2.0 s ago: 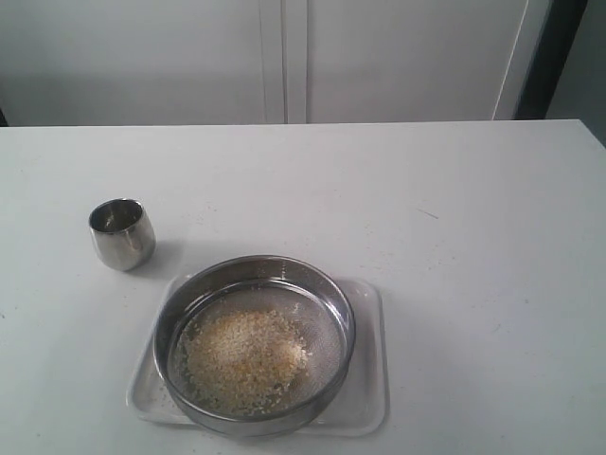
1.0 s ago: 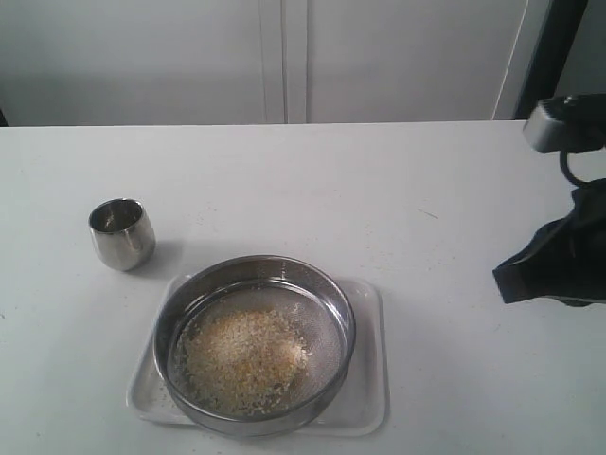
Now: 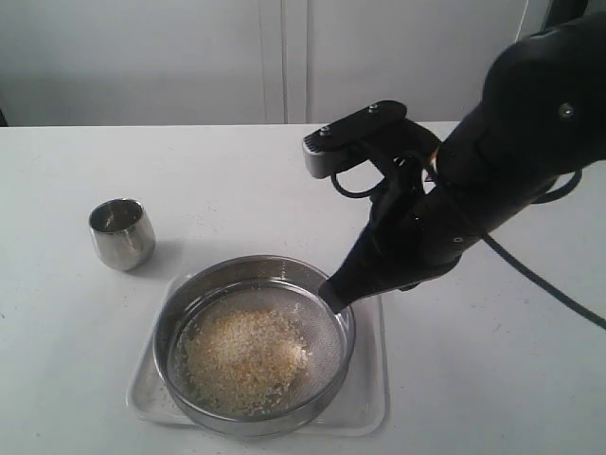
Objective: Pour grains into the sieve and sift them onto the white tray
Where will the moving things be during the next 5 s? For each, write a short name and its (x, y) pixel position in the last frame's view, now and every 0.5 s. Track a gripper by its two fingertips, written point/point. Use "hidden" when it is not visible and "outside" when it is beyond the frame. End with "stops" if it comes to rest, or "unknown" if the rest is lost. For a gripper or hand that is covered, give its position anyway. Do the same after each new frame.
round metal sieve: (255, 345) (255, 345) (255, 345) (255, 345) (255, 345) (254, 344) (252, 341) (254, 328) (265, 307) (277, 302) (281, 301)
robot's right gripper: (366, 280)/(366, 280) (340, 273)/(362, 258) (310, 293)/(360, 259) (306, 301)/(351, 272) (301, 308)/(339, 283) (310, 306)/(339, 283) (320, 298)/(327, 294) (322, 281)/(326, 279) (333, 264)/(337, 262) (340, 260)/(344, 258) (344, 251)/(347, 250)

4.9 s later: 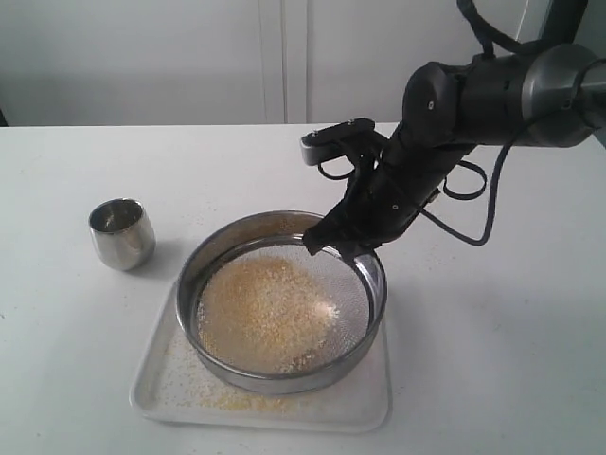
round metal sieve: (281, 302) (278, 293) (283, 295) (282, 298) (290, 291) (288, 281) (296, 281) (297, 289) (292, 273) (296, 255) (291, 264)
robot's right gripper: (342, 253)/(345, 251) (345, 252)/(348, 251) (344, 251)/(347, 250) (348, 252)/(351, 251) (345, 245)/(348, 243) (351, 237)/(354, 236) (347, 247)/(350, 246) (358, 243)/(362, 242) (358, 247)/(361, 246) (361, 243)/(365, 242) (360, 237)/(363, 236)

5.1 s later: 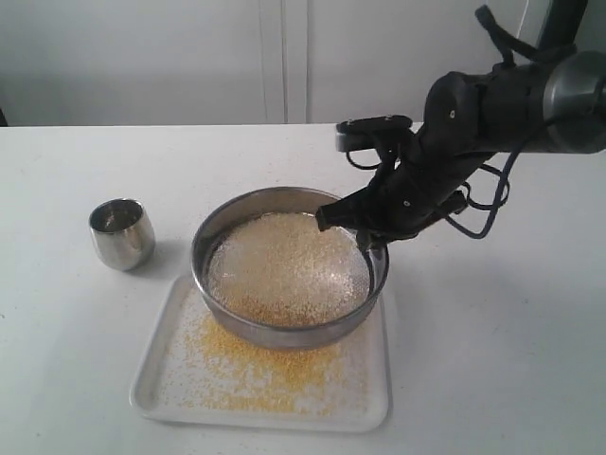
round metal sieve: (290, 267) (283, 272) (276, 277) (285, 263) (270, 292) (267, 283) (270, 300) (258, 255) (246, 211) (257, 221) (274, 297)
robot's right gripper: (360, 241)/(364, 240) (353, 245)/(357, 243) (341, 234)/(345, 233) (350, 237)/(353, 236) (336, 253)/(340, 251) (333, 242)/(336, 241) (334, 251)/(337, 250) (330, 223)/(333, 222) (315, 167)/(318, 165) (328, 171)/(332, 170) (336, 240)/(339, 238)

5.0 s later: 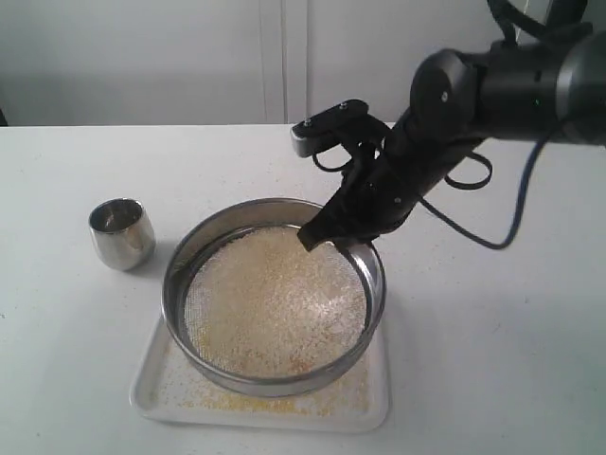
round metal sieve: (274, 297) (268, 289) (257, 265) (264, 298) (270, 333) (269, 332) (269, 331) (268, 316) (267, 280) (272, 270) (283, 276)
robot's right gripper: (336, 240)/(339, 238) (345, 257)/(348, 256) (325, 224)/(328, 223) (332, 246)/(336, 245) (337, 274)/(341, 273) (335, 277)/(338, 276) (322, 235)/(325, 234) (319, 207)/(322, 206) (331, 267)/(334, 266) (351, 252)/(354, 251) (345, 244)/(348, 242)

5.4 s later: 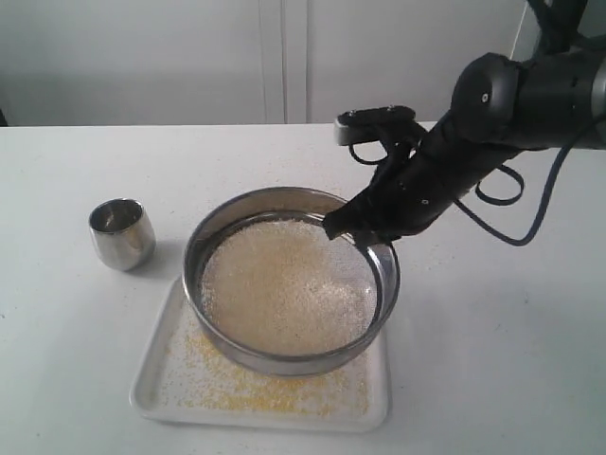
round metal sieve: (292, 282) (273, 282) (260, 301) (258, 309) (268, 328) (268, 295) (310, 245) (364, 214) (420, 213) (437, 214) (430, 215)
robot's right gripper: (355, 247)/(358, 246) (344, 251)/(348, 250) (340, 246)/(344, 245) (329, 264)/(333, 262) (323, 259)/(327, 257) (325, 237)/(328, 235) (352, 230)/(356, 229) (447, 167)/(450, 167) (508, 188)/(511, 187) (499, 196)/(503, 196) (490, 205)/(494, 204)

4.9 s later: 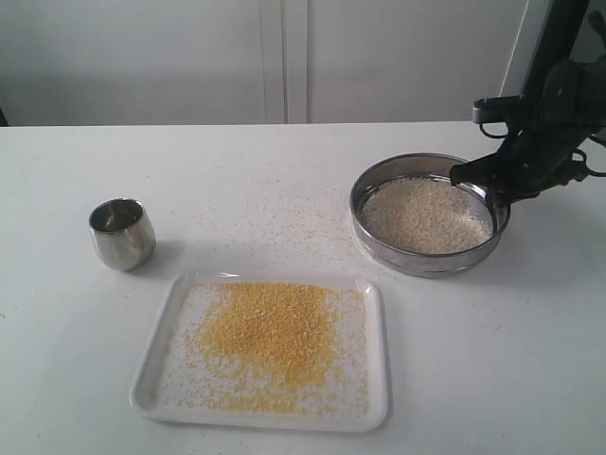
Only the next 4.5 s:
robot's right gripper: (492, 204)/(495, 204) (482, 212)/(493, 212) (473, 196)/(505, 196) (503, 134)/(508, 134) (504, 119)/(504, 119) (489, 108)/(489, 108) (533, 130)/(533, 130) (601, 133)/(602, 133) outside outside

